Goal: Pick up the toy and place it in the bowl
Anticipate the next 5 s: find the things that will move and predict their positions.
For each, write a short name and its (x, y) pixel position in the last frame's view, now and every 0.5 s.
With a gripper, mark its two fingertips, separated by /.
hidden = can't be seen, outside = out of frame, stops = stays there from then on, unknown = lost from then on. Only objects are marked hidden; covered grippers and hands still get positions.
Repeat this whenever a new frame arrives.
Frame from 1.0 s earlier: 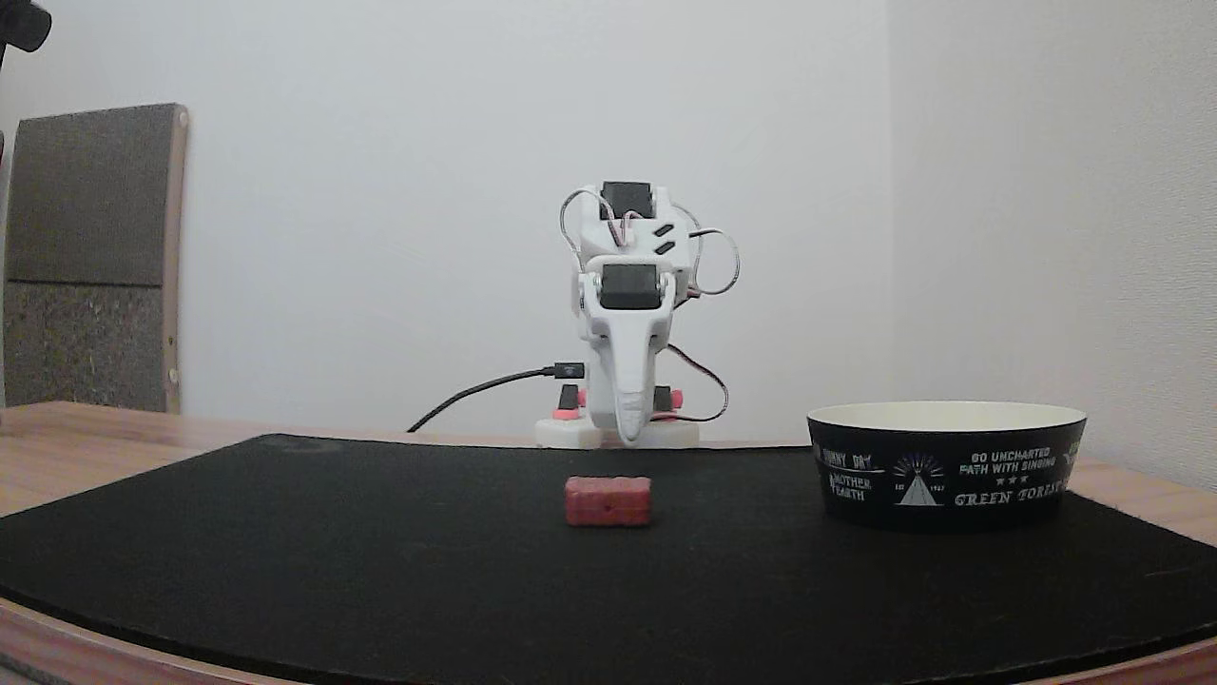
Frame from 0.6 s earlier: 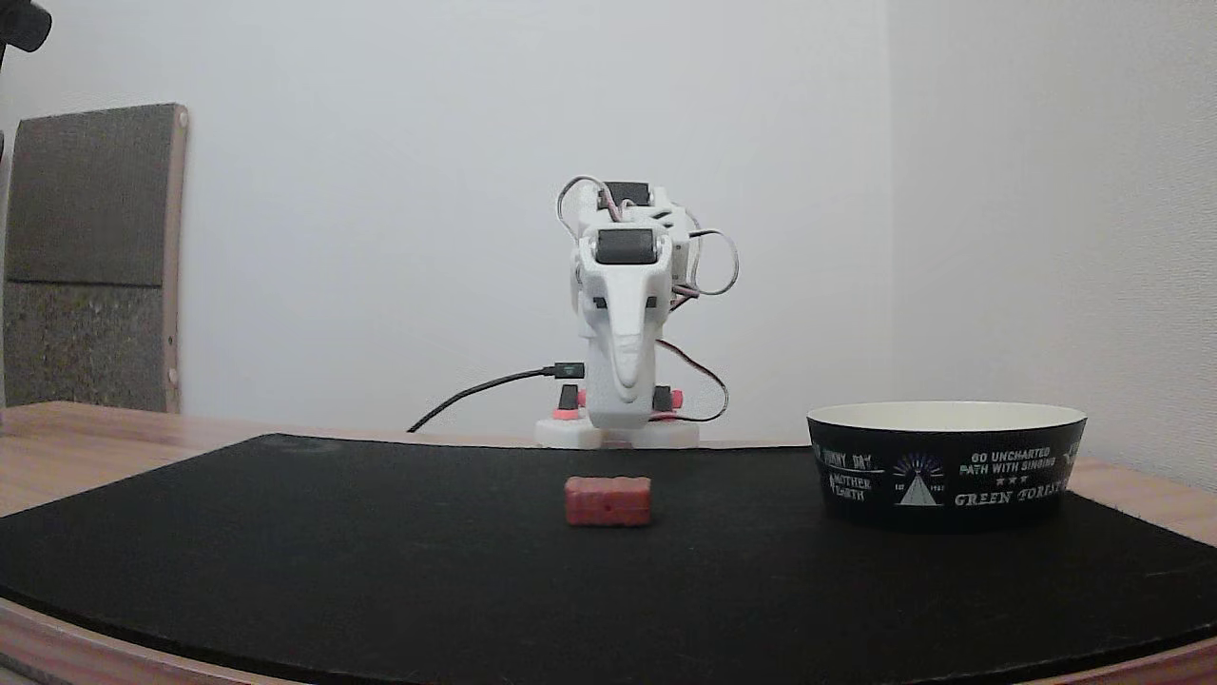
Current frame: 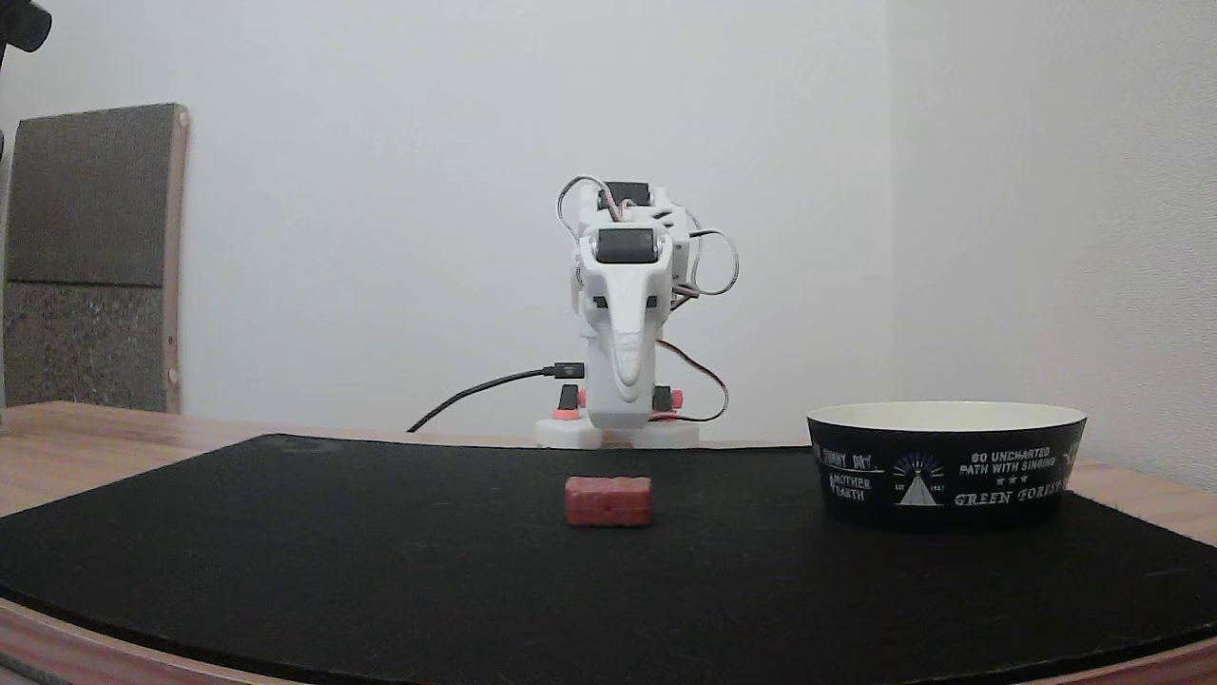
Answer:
red toy block: (608, 500) (608, 500) (608, 500) (608, 500) (608, 500) (608, 500) (608, 500) (608, 501) (609, 502) (695, 448) (857, 362)
white robot gripper: (626, 384)/(626, 398) (627, 359)/(627, 398) (623, 289)/(624, 398) (621, 225)/(623, 371) (616, 190)/(617, 329) (597, 312)/(603, 364) (565, 432)/(581, 426) (574, 541)/(589, 509) (605, 539)/(610, 513) (705, 471)/(692, 459) (884, 377)/(842, 376)

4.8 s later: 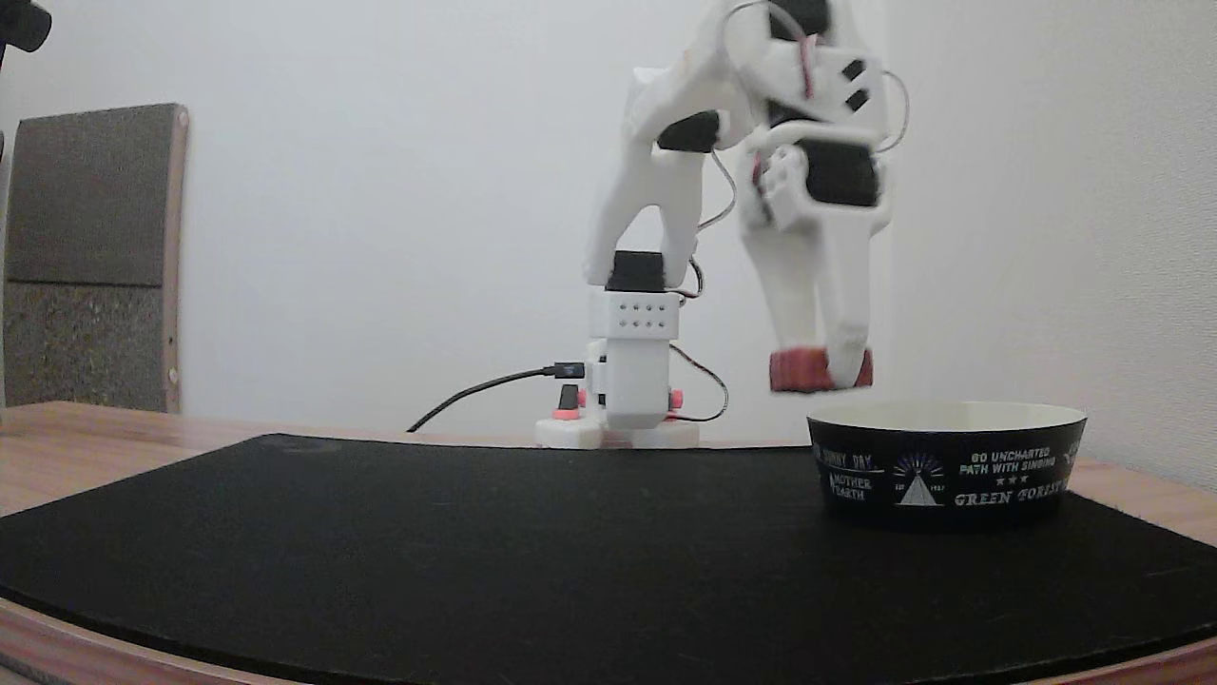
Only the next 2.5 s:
red toy block: (821, 369) (911, 350) hidden hidden hidden hidden
white robot gripper: (844, 384)/(808, 381) (943, 365)/(892, 369) (784, 249)/(757, 253) (646, 194)/(640, 198) (610, 353)/(612, 358) (633, 388)/(633, 392)

